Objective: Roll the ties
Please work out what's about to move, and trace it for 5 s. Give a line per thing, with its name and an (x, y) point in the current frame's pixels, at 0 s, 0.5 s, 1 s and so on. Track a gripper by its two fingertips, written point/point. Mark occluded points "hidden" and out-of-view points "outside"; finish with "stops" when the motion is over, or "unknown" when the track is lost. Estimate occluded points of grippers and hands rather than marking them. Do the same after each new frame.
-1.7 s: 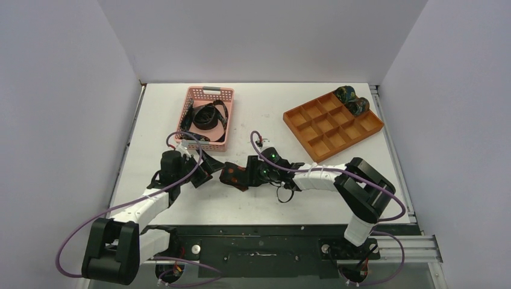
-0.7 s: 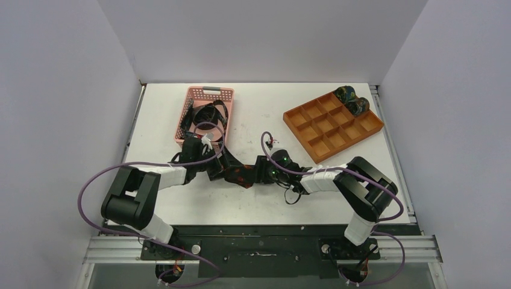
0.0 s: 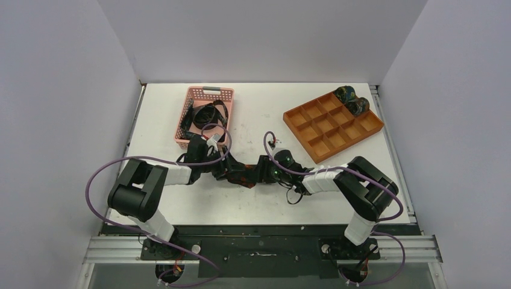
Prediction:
dark rolled tie with orange pattern: (243, 175) (241, 170) (238, 165) (239, 160) (240, 156) (242, 151) (243, 152) (248, 142) (263, 128) (271, 128) (273, 132)
orange wooden compartment tray: (333, 125) (333, 125) (333, 125) (320, 129) (302, 135) (285, 140) (283, 149) (285, 149) (288, 152) stops
blue-green rolled tie: (344, 94) (344, 94) (344, 94) (325, 97) (300, 101) (275, 104) (266, 115) (267, 115) (270, 117) stops
brown patterned rolled tie: (358, 105) (358, 105) (358, 105) (340, 106) (316, 108) (293, 109) (286, 116) (287, 116) (290, 118) stops
robot's left gripper: (237, 174)/(244, 170) (241, 173)/(243, 172) (236, 164)/(238, 163) (231, 148)/(233, 147) (237, 147)/(239, 147) (236, 150)/(238, 149) (236, 151)/(238, 151) (244, 136)/(246, 135) (260, 123)/(262, 122) (273, 123)/(275, 121) (268, 128)/(270, 126)
robot's right gripper: (251, 175)/(257, 175) (251, 175)/(257, 175) (278, 154)/(293, 158) (334, 144)/(345, 154) (321, 152)/(326, 155) (300, 169)/(302, 169) (299, 158)/(317, 159) (289, 173)/(303, 173) (300, 181)/(315, 182) (303, 172)/(319, 175) (303, 173)/(318, 176)

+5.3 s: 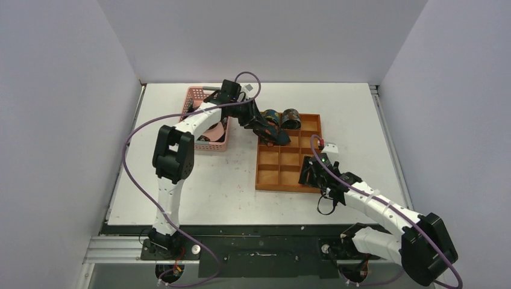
robot's left gripper: (264, 126)/(267, 125) (262, 132)/(266, 131) (267, 134)/(270, 134) (272, 136)/(276, 136) (269, 137)/(276, 138) (264, 139)/(282, 142) (262, 130)/(283, 134) (265, 127)/(270, 127) (272, 126)/(275, 126) (262, 129)/(275, 129) (261, 127)/(271, 126)

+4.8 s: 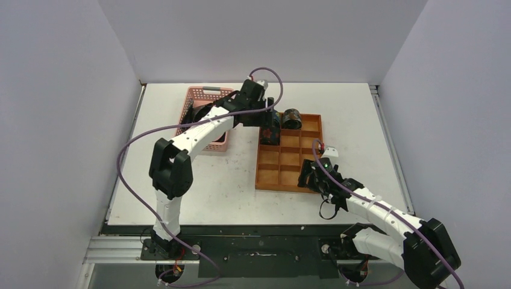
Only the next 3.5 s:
dark rolled tie with orange pattern: (270, 135) (270, 135) (270, 135) (270, 135) (270, 135) (270, 135) (275, 128) (294, 115)
orange wooden compartment tray: (289, 152) (289, 152) (289, 152) (289, 152) (289, 152) (289, 152) (296, 145) (311, 134)
blue-green rolled tie: (271, 118) (271, 118) (271, 118) (271, 118) (271, 118) (271, 118) (274, 113) (296, 101)
brown patterned rolled tie: (291, 119) (291, 119) (291, 119) (291, 119) (291, 119) (291, 119) (295, 112) (315, 103)
robot's left gripper: (260, 124)/(273, 124) (262, 130)/(269, 130) (251, 138)/(258, 138) (200, 138)/(222, 136) (184, 160)/(203, 148) (182, 152)/(204, 143) (178, 153)/(201, 147) (180, 154)/(203, 148)
robot's right gripper: (300, 178)/(316, 181) (300, 178)/(316, 181) (297, 166)/(314, 167) (289, 157)/(309, 159) (293, 156)/(315, 159) (295, 162)/(315, 165) (302, 165)/(312, 168) (314, 150)/(330, 159)

